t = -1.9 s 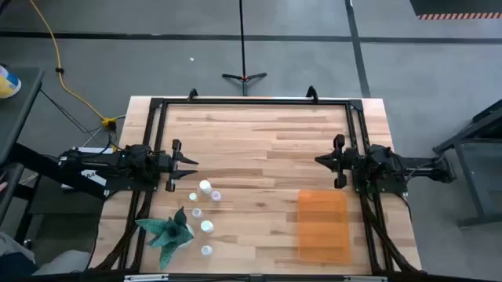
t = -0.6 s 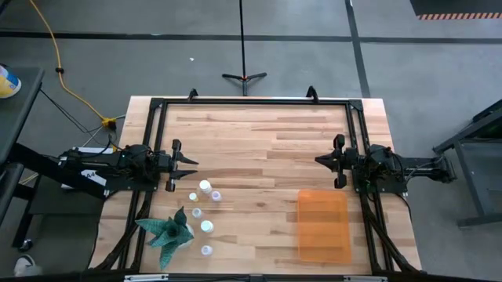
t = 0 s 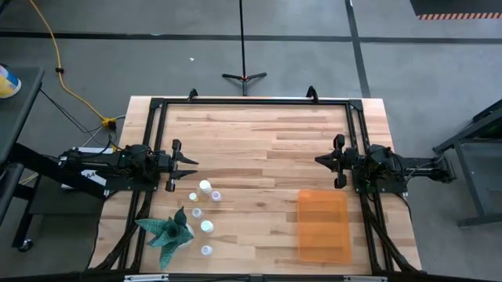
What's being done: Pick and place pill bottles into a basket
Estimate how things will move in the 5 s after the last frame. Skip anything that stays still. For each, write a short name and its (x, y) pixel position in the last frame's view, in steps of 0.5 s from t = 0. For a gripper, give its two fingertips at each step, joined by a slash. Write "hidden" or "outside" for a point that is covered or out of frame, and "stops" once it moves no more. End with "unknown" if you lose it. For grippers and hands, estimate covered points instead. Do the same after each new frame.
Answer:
robot's left gripper: (198, 163)/(197, 172) (198, 163)/(197, 172) (198, 163)/(197, 172) (198, 163)/(197, 172) (198, 163)/(197, 172) (198, 163)/(197, 172) (198, 164)/(197, 172) (196, 155)/(196, 164) (203, 152)/(202, 170) (215, 164)/(213, 181) (212, 171)/(213, 186)

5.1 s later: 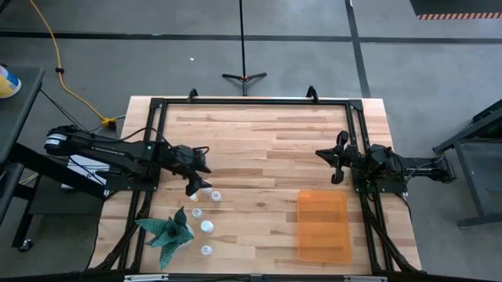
white pill bottle: (206, 187) (206, 187) (206, 187) (205, 187) (206, 187) (212, 183) (227, 178) (230, 175) (230, 175) (230, 174) (233, 172)
robot's left gripper: (210, 173)/(212, 187) (208, 178)/(207, 195) (204, 175)/(205, 191) (206, 177)/(207, 193) (206, 179)/(207, 192) (214, 176)/(213, 187) (226, 172)/(225, 183) (228, 169)/(227, 181) (228, 169)/(227, 180) stops
robot's right gripper: (316, 152)/(316, 152) (316, 152)/(316, 152) (316, 152)/(316, 152) (315, 153)/(315, 152) (315, 153)/(315, 152) (315, 153)/(315, 152) (312, 160)/(313, 149) (298, 169)/(298, 153) (268, 176)/(267, 159) (243, 184)/(241, 168) (237, 182)/(234, 166)

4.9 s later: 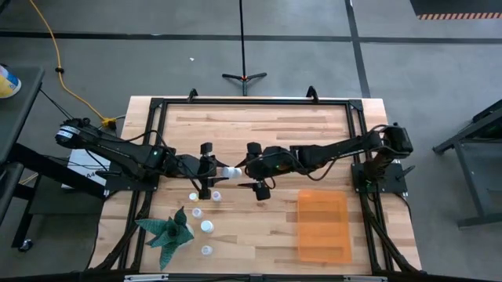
white pill bottle: (232, 172) (236, 172) (238, 172) (238, 172) (236, 171) (240, 169) (253, 166) (277, 168) (298, 192) (305, 199) (311, 203)
robot's left gripper: (229, 166)/(229, 178) (232, 165)/(233, 177) (235, 166)/(235, 178) (235, 166)/(235, 178) (231, 163)/(230, 175) (228, 164)/(227, 176) (209, 157)/(210, 168) (194, 152)/(195, 162) stops
robot's right gripper: (237, 184)/(234, 167) (236, 180)/(234, 164) (236, 180)/(233, 164) (236, 178)/(234, 166) (235, 174)/(234, 164) (238, 174)/(237, 164) (253, 172)/(253, 163) (274, 175)/(275, 166) (296, 198)/(294, 190) (304, 208)/(303, 199) (309, 206)/(309, 198)

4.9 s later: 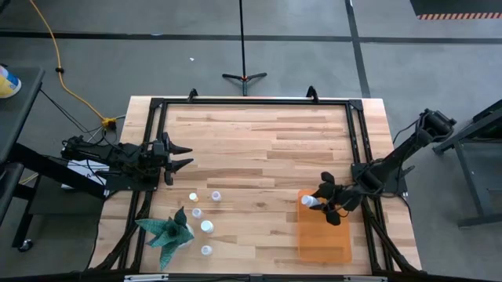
white pill bottle: (311, 202) (311, 208) (310, 216) (310, 231) (309, 236) (309, 238) (309, 244) (309, 250) stops
robot's right gripper: (309, 208)/(308, 200) (310, 208)/(309, 199) (305, 206)/(304, 194) (289, 187)/(288, 174) (269, 178)/(268, 166) (236, 193)/(232, 180) (216, 203)/(212, 191) (215, 204)/(212, 193) (215, 202)/(213, 197) (256, 199)/(254, 192) (299, 208)/(300, 200)

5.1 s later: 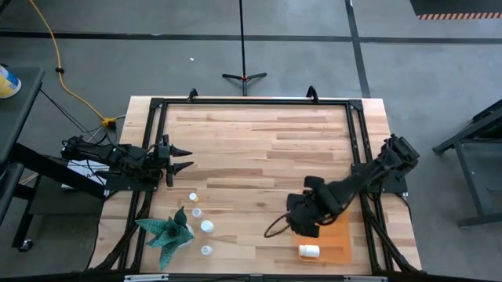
white pill bottle: (309, 251) hidden hidden hidden (303, 245) stops
robot's right gripper: (304, 210)/(305, 203) (310, 235)/(311, 227) (307, 244)/(308, 236) (300, 238)/(301, 226) (278, 227)/(278, 215) (232, 229)/(230, 216) (220, 232)/(214, 216) (207, 233)/(201, 218) (207, 233)/(202, 218) stops

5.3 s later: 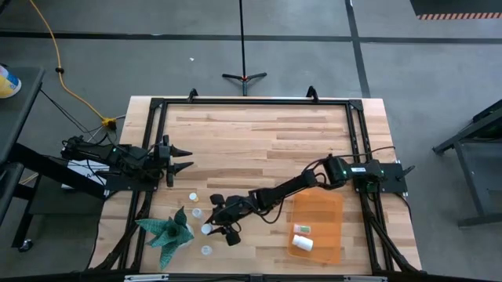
white pill bottle: (208, 229) (217, 221) hidden hidden hidden hidden hidden (309, 204) (309, 207) (308, 211) (308, 215)
robot's left gripper: (192, 153)/(193, 163) (192, 153)/(193, 163) (192, 153)/(193, 163) (192, 153)/(193, 163) (192, 153)/(193, 163) (192, 153)/(193, 163) (192, 153)/(193, 163) (192, 153)/(193, 163) (192, 153)/(193, 163) (193, 150)/(194, 160) (200, 174)/(197, 188)
robot's right gripper: (206, 233)/(204, 226) (231, 220)/(228, 213) (283, 212)/(283, 204) (304, 214)/(304, 206) (306, 222)/(306, 214) (304, 224)/(305, 211) (280, 214)/(281, 201) (275, 190)/(273, 182) (292, 157)/(291, 150) (297, 152)/(297, 145) (297, 148)/(298, 141)

